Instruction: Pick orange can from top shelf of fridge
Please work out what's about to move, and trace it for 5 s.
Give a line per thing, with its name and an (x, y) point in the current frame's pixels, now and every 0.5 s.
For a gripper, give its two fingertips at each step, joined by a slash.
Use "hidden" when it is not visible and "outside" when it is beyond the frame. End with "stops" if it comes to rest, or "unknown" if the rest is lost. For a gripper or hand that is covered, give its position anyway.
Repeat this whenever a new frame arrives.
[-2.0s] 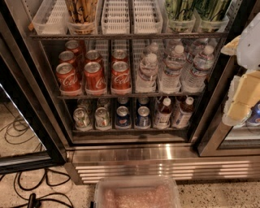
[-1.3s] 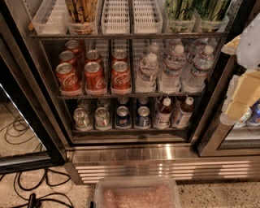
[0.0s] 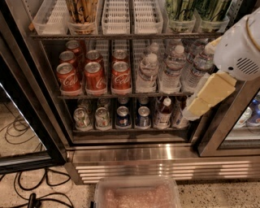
robot gripper: (186, 116)/(206, 48) (166, 109)/(198, 45) (145, 102)/(190, 42) (118, 94)/(174, 41) (81, 85)/(140, 44) (60, 80)/(125, 46) (71, 84)/(145, 49) (86, 72)/(168, 46) (93, 71)/(176, 46) (76, 62)/(161, 34) (59, 54)/(142, 24)

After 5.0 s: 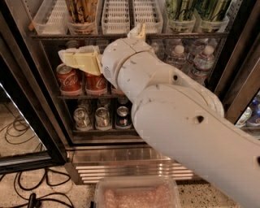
orange can: (82, 13) (82, 13) (82, 13) (82, 13) (82, 13) (82, 13) (82, 13) hidden hidden (80, 3) (81, 3)
robot gripper: (59, 54)/(142, 24) (53, 47)/(124, 17) (48, 39)/(113, 11) (46, 30)/(107, 4) (45, 24)/(102, 0) (50, 13)/(96, 0) (61, 3)/(93, 0) (60, 1)/(93, 0) (59, 0)/(93, 0) (60, 0)/(92, 0) (63, 0)/(93, 0)

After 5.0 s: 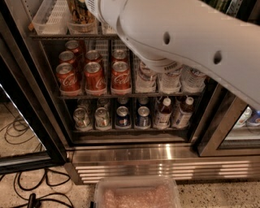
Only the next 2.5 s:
orange can: (81, 3) (86, 2) (95, 16) (107, 24) (105, 35) (109, 77)
robot gripper: (63, 0)/(93, 0) (67, 0)/(95, 0) (76, 4)/(95, 0) (88, 13)/(104, 4) (84, 28)/(102, 18) (87, 71)/(103, 60)

